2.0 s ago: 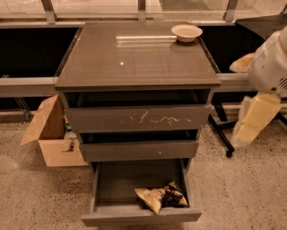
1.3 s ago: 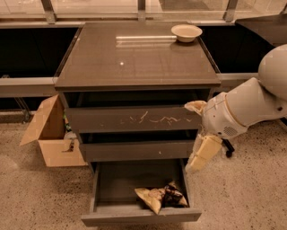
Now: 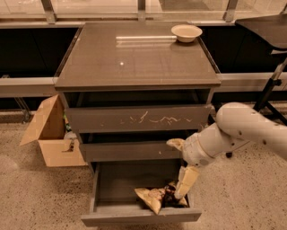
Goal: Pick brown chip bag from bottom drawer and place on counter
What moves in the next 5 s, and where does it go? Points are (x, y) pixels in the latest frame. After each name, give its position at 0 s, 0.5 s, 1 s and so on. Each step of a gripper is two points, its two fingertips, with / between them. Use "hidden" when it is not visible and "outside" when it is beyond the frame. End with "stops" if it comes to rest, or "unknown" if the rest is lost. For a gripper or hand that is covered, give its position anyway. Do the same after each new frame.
robot gripper: (167, 142)/(178, 197) (162, 148)/(174, 200) (157, 155)/(170, 204) (152, 163)/(167, 208) (148, 170)/(164, 213) (148, 175)/(163, 216) (153, 176)/(168, 215) (157, 176)/(172, 213) (158, 174)/(172, 209) (158, 182)/(166, 201) (157, 186)/(160, 194)

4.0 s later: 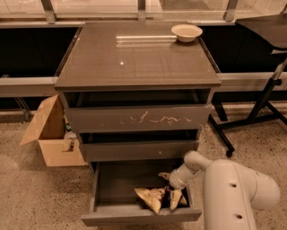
brown chip bag: (162, 197) (162, 196) (159, 195) (162, 191) (166, 184) (169, 181) (168, 183) (173, 180) (181, 170) (182, 165) (187, 150)
robot gripper: (158, 174)/(172, 209) (158, 182)/(166, 201) (157, 186)/(160, 194) (161, 182)/(164, 188) (165, 176)/(169, 181) (169, 171)/(172, 176) (167, 174)/(171, 179) (173, 170)/(177, 175) (183, 159)/(187, 164) (184, 154)/(189, 159) (189, 138)/(195, 145)

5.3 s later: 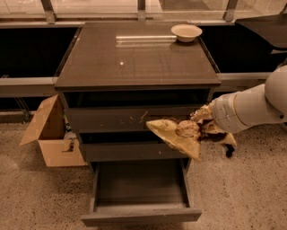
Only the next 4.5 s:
brown chip bag: (190, 131) (192, 125) (195, 103) (198, 76) (195, 71) (175, 50) (159, 37) (154, 36) (154, 43) (157, 50)
robot gripper: (193, 119)/(199, 127) (194, 112)/(201, 120) (198, 91)/(204, 99) (201, 61)/(209, 70) (197, 56)/(205, 65) (178, 37)/(185, 45) (163, 23)/(169, 31) (158, 23)/(163, 31) (153, 20)/(161, 37) (151, 18)/(162, 43)

